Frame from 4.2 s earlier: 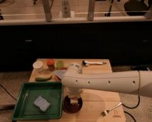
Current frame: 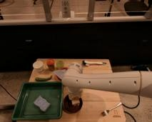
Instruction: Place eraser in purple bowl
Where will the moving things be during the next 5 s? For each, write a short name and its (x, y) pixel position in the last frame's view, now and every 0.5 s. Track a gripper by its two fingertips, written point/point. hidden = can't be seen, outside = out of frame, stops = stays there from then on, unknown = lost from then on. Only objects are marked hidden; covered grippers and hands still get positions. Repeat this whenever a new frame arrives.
whiteboard eraser: (75, 101) (76, 101) (76, 101) (76, 101) (76, 101) (77, 101) (77, 101) (77, 102) (78, 102) (75, 103) (71, 104)
robot's right gripper: (76, 98)/(74, 99) (76, 98)/(74, 99) (76, 98)/(74, 99) (77, 98)/(74, 99) (77, 98)/(74, 99) (77, 98)/(74, 99) (77, 98)/(75, 99) (80, 98)/(72, 101) (85, 95)/(67, 102) stops

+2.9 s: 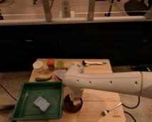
whiteboard eraser: (77, 101) (77, 102) (78, 102) (76, 102) (71, 104) stops
robot's right gripper: (77, 98)/(75, 99) (79, 98)/(73, 100) (84, 95)/(68, 102) stops

